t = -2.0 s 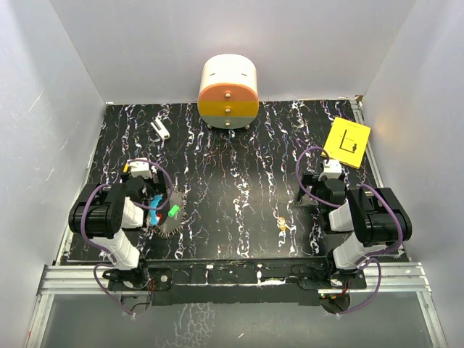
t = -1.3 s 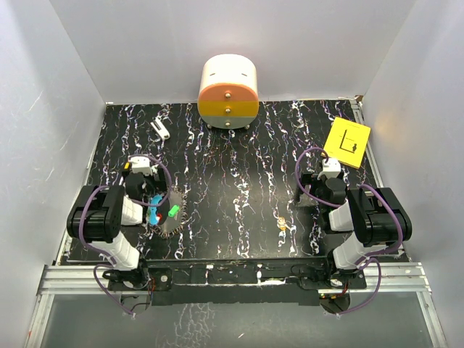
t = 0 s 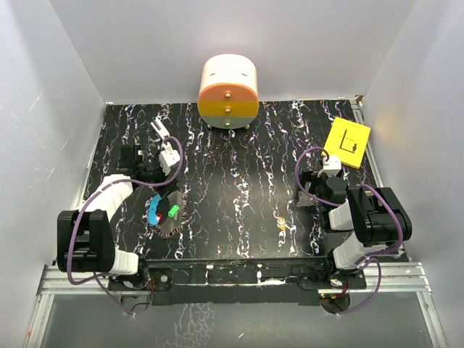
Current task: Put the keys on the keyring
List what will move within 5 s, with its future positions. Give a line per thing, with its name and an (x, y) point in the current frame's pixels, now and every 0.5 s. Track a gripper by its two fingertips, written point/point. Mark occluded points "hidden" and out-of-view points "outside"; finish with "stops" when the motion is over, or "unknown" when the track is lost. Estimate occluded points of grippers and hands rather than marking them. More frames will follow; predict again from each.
large metal keyring with blue handle and tags: (167, 213) (167, 213) (167, 213) (167, 213) (167, 213) (167, 213) (166, 214) (165, 215) (172, 207) (182, 196) (190, 181)
robot's left gripper: (171, 172)/(179, 188) (174, 177)/(181, 188) (180, 184)/(185, 193) (180, 182)/(183, 187) (183, 187)/(185, 190) (182, 187)/(183, 189) (182, 191)/(183, 193) (179, 192)/(180, 192) (181, 185)/(182, 186) (198, 176)/(198, 176) (204, 166)/(204, 166)
robot's right gripper: (301, 173)/(322, 172) (301, 173)/(322, 172) (301, 173)/(322, 172) (301, 173)/(322, 172) (301, 173)/(322, 172) (301, 173)/(322, 172) (301, 173)/(322, 172) (301, 173)/(322, 172) (309, 172)/(313, 172) (301, 146)/(319, 142) (259, 174)/(270, 164)

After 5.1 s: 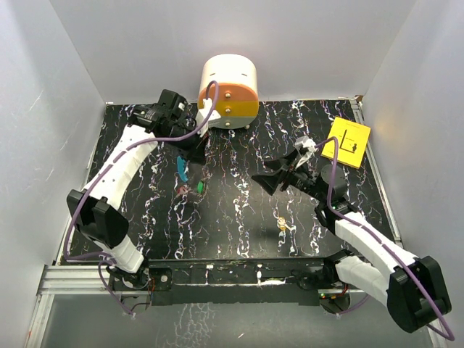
large metal keyring with blue handle and tags: (192, 178) (198, 179) (203, 180) (208, 181) (209, 183) (212, 190) (201, 175) stops
robot's left gripper: (206, 163)/(206, 163) (206, 174)/(207, 174) (208, 171)/(209, 171) (207, 168)/(208, 168) (215, 177)/(216, 177) (213, 176)/(214, 175) (204, 163)/(205, 163) (205, 164)/(206, 164) stops
robot's right gripper: (253, 175)/(263, 163) (227, 192)/(236, 177) (219, 176)/(226, 170) (214, 183)/(221, 180) (211, 177)/(222, 172) (243, 173)/(254, 169) (272, 191)/(282, 192) (280, 214)/(287, 216) (281, 216)/(286, 218) (280, 219)/(284, 220) (281, 218)/(281, 219)

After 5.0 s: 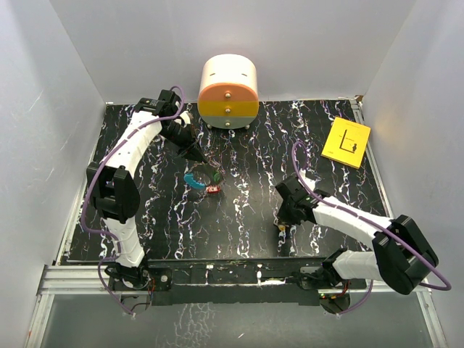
large metal keyring with blue handle and tags: (204, 175) (206, 175) (217, 182) (217, 182) (216, 182) (216, 182) (215, 183) (216, 185) (217, 192) stops
key with yellow tag: (281, 225) (267, 204) (232, 196) (230, 197) (234, 201) (237, 207) (249, 232) stops
robot's left gripper: (207, 162)/(208, 161) (211, 159)/(212, 159) (215, 170)/(216, 170) (214, 170)/(214, 169) (212, 171)/(212, 171) (208, 172)/(209, 171) (205, 173)/(206, 172) (206, 175)/(206, 174) stops
robot's right gripper: (280, 218)/(281, 219) (265, 201)/(265, 201) (232, 190)/(232, 190) (212, 171)/(212, 171) (213, 174)/(213, 174) (241, 209)/(241, 209) (240, 228)/(248, 228) (225, 190)/(232, 187) (209, 184)/(214, 178) (201, 174)/(206, 167) (201, 178)/(206, 171)

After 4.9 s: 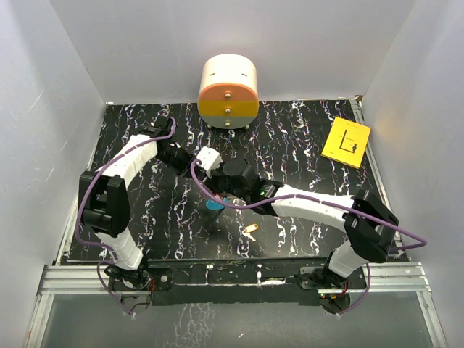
large metal keyring with blue handle and tags: (216, 194) (215, 195) (215, 195) (215, 195) (216, 192) (218, 199) (220, 205) (221, 207) (218, 207) (216, 207) (216, 210)
robot's left gripper: (206, 178)/(207, 177) (206, 178)/(207, 177) (206, 178)/(206, 177) (206, 178)/(206, 177) (202, 180)/(211, 168) (207, 152)/(213, 149) (211, 164)/(214, 167) (212, 174)/(212, 180) (214, 184)/(213, 191) (216, 187)/(214, 194) (218, 194)/(216, 199)
robot's right gripper: (201, 177)/(205, 171) (201, 179)/(206, 173) (202, 178)/(206, 172) (203, 175)/(204, 174) (211, 172)/(212, 171) (216, 181)/(217, 180) (220, 183)/(220, 182) (220, 188)/(220, 187) (218, 189)/(218, 189) stops

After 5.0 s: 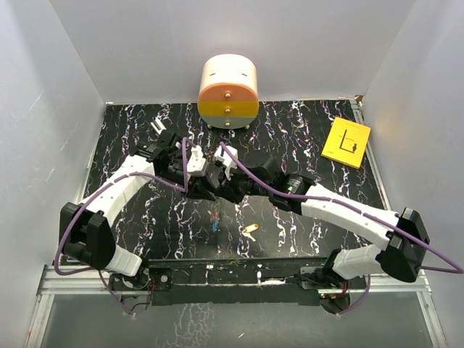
large metal keyring with blue handle and tags: (216, 210) (221, 225) (223, 212) (225, 199) (222, 201) (220, 207) stops
robot's left gripper: (218, 194)/(216, 200) (217, 198)/(216, 199) (218, 198)/(218, 199) (219, 182)/(218, 183) (217, 186)/(216, 187) (214, 192)/(213, 193) stops
robot's right gripper: (214, 191)/(215, 191) (214, 193)/(214, 193) (211, 192)/(219, 180) (230, 188)/(243, 176) (245, 202)/(257, 199) (253, 216)/(262, 215) (245, 223)/(254, 221) (243, 227)/(249, 224) (242, 227)/(247, 225) (244, 228)/(245, 228) (245, 224)/(245, 224)

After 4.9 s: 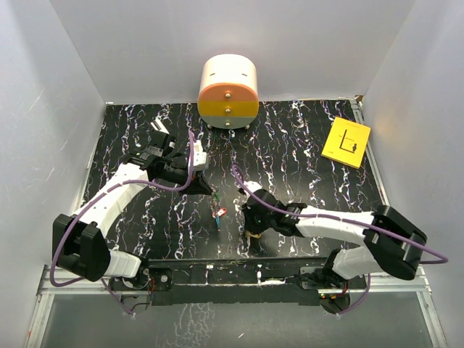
key with yellow tag: (252, 234) (241, 219) (224, 199) (219, 199) (216, 205) (216, 201) stops
robot's right gripper: (245, 226)/(246, 226) (240, 211)/(241, 211) (223, 190)/(223, 190) (219, 190)/(219, 190) (215, 197)/(215, 197) (217, 194)/(217, 193) (215, 191)/(215, 191) stops

